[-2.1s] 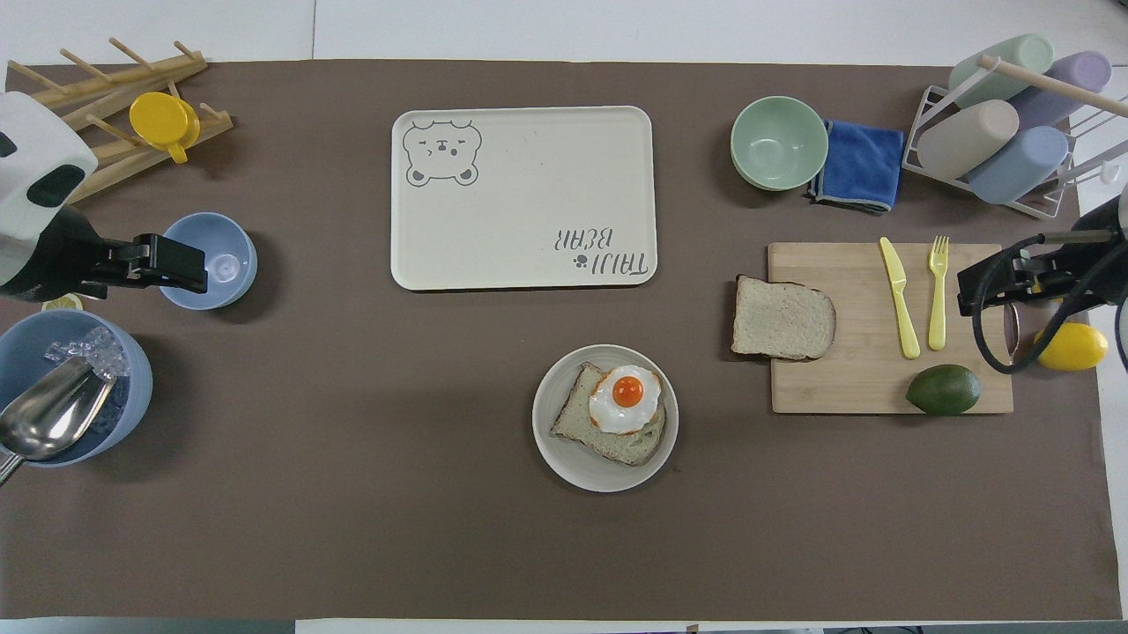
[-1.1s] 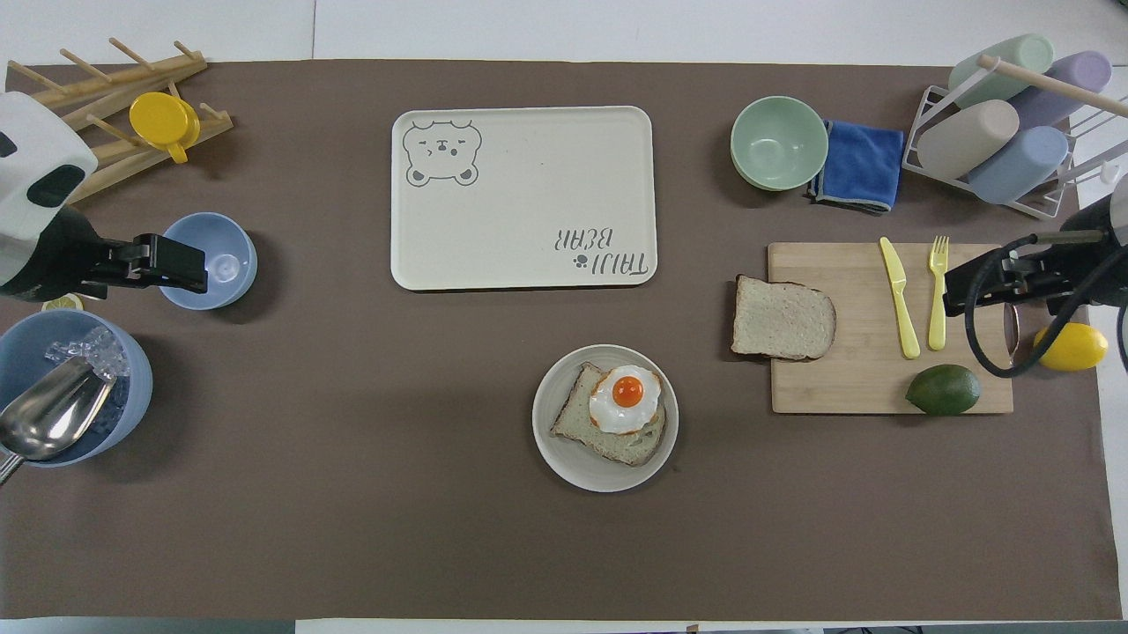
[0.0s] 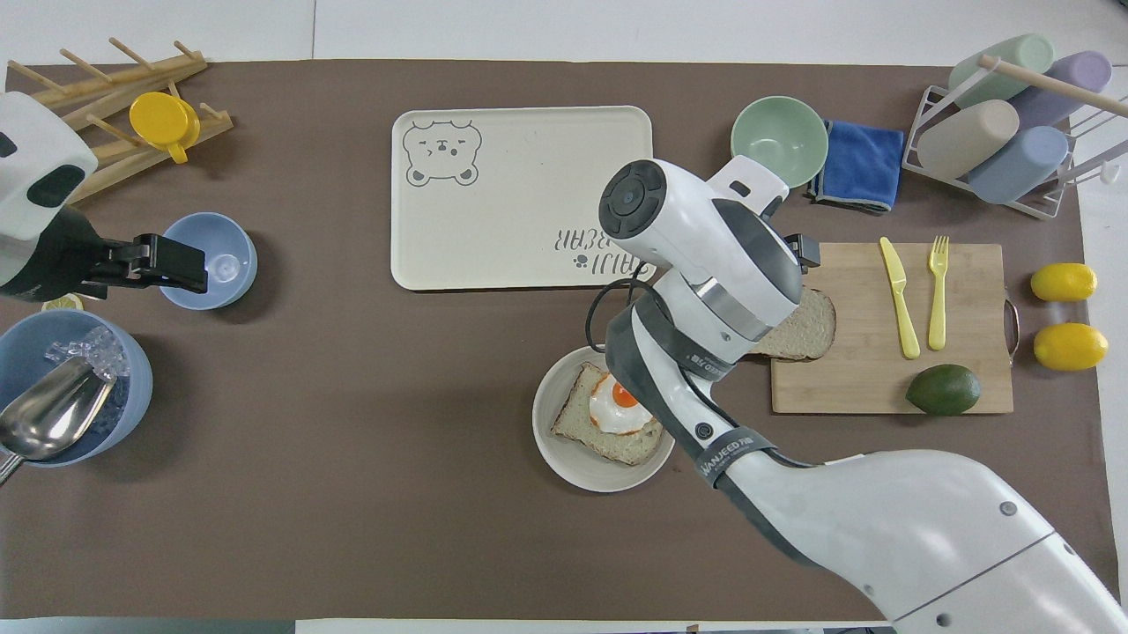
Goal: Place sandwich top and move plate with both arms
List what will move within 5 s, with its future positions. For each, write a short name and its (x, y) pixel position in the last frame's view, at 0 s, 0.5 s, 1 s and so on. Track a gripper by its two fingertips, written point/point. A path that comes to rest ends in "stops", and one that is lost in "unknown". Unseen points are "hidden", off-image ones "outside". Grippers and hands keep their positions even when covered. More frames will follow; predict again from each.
plain bread slice: (782, 319) (782, 319) (782, 319) (782, 319) (782, 319) (769, 323) (747, 329) (698, 345) hidden (610, 391) (610, 391)
robot's right gripper: (801, 265)/(734, 274) (781, 260)/(717, 265) (783, 276)/(719, 280) (788, 300)/(725, 305) (790, 309)/(729, 313) (770, 316)/(748, 318) (748, 319)/(741, 320) (636, 364)/(631, 364) (589, 380)/(582, 379) (585, 381)/(579, 381) (599, 383)/(558, 377)

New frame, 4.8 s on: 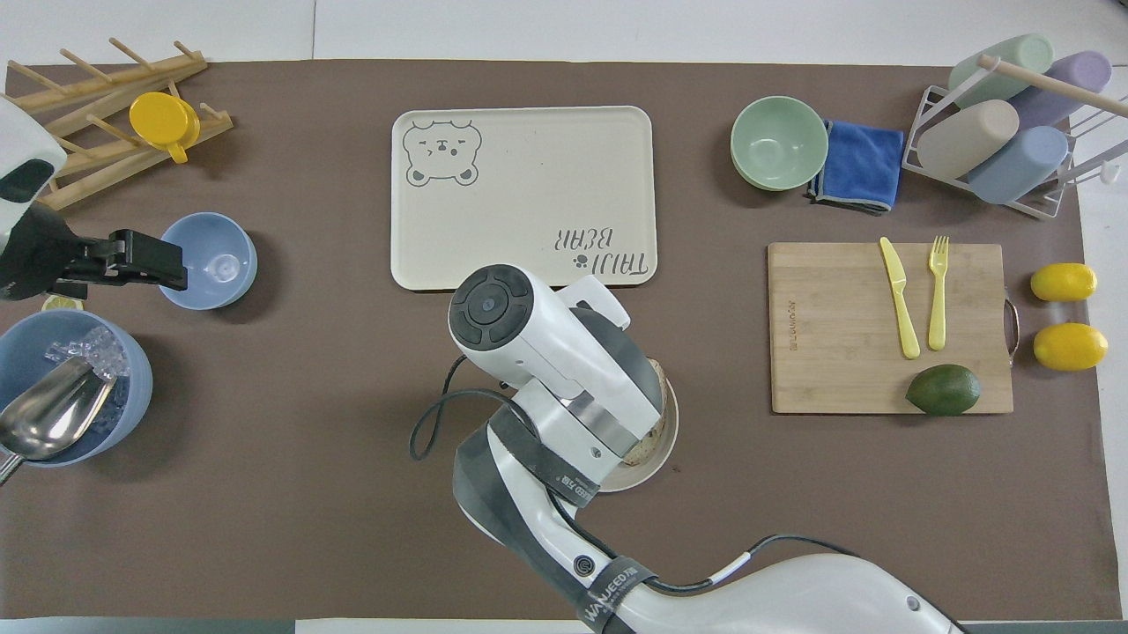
robot's left gripper: (176, 276)/(80, 286) (178, 278)/(82, 288) (252, 302)/(166, 315) (398, 348)/(323, 358) (480, 374)/(412, 380) (508, 383)/(444, 387) (539, 400)/(479, 404) (548, 415)/(492, 418) (550, 425)/(508, 427) (554, 427)/(523, 429) (544, 425)/(539, 426)
robot's right gripper: (590, 384)/(571, 382) (662, 350)/(589, 332) (833, 305)/(748, 283) (969, 313)/(875, 298) (1022, 314)/(927, 307) (1035, 311)/(939, 304) (1038, 311)/(940, 305) (1050, 309)/(953, 301) (1065, 298)/(966, 293) stops

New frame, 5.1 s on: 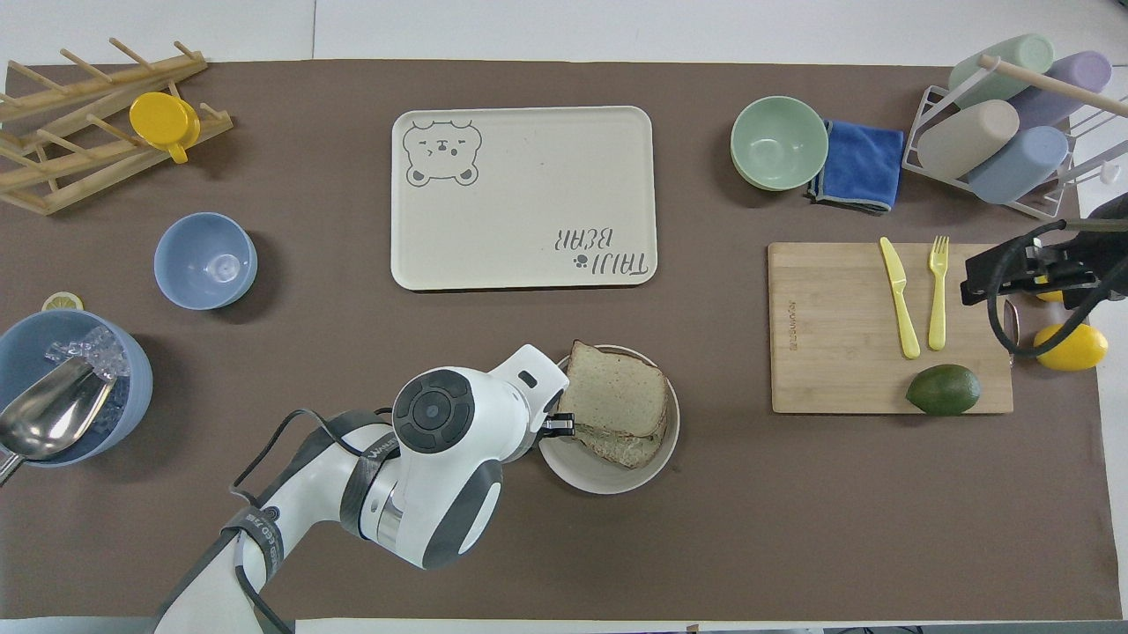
plain bread slice: (613, 391) (611, 390) (600, 373) (592, 357) (581, 330) (545, 242) (532, 184) (526, 167) (515, 157) stops
round white plate: (606, 419) (602, 418) (588, 403) (581, 387) (575, 364) (542, 278) (532, 220) (526, 201) (517, 190) stops
bread slice with egg topping: (610, 417) (605, 417) (593, 403) (585, 388) (577, 364) (544, 278) (534, 219) (528, 200) (519, 189) stops
robot's left gripper: (544, 425)/(539, 425) (540, 421)/(537, 421) (523, 402)/(520, 403) (516, 388)/(513, 388) (509, 371)/(505, 371) (464, 289)/(461, 290) (465, 231)/(462, 232) (460, 209)/(458, 210) (455, 208)/(453, 209) (458, 210)/(447, 215) (437, 196)/(385, 214)

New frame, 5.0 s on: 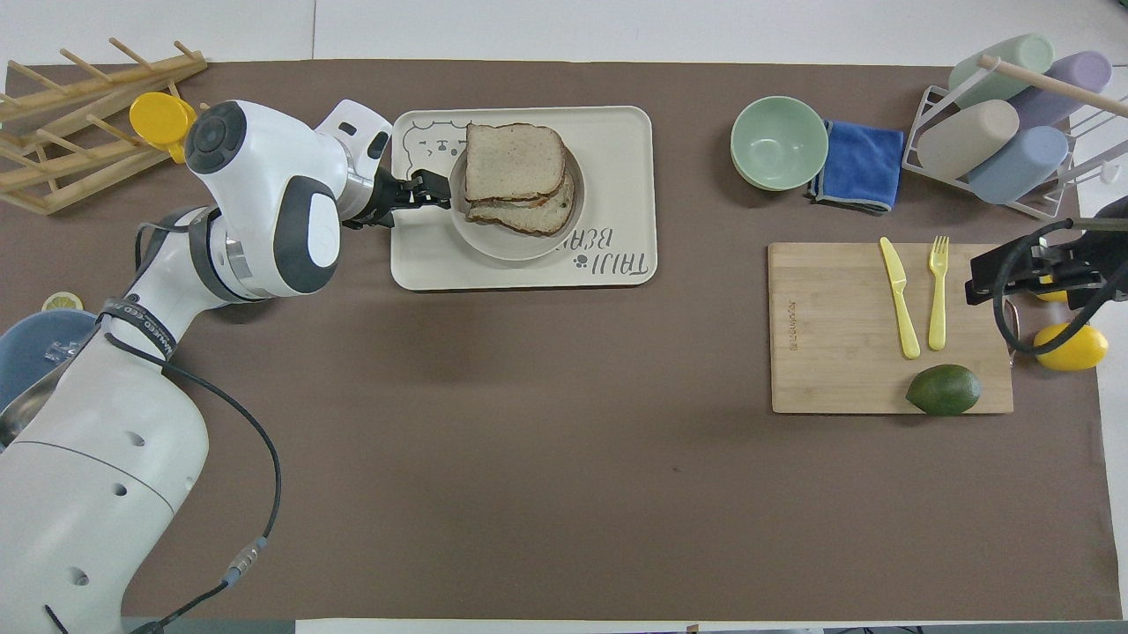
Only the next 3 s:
robot's left gripper: (435, 195)/(382, 213) (346, 183)/(281, 197) (272, 201)/(192, 211) (211, 267)/(119, 280) (182, 309)/(84, 321) (180, 293)/(80, 300) (178, 305)/(78, 312)

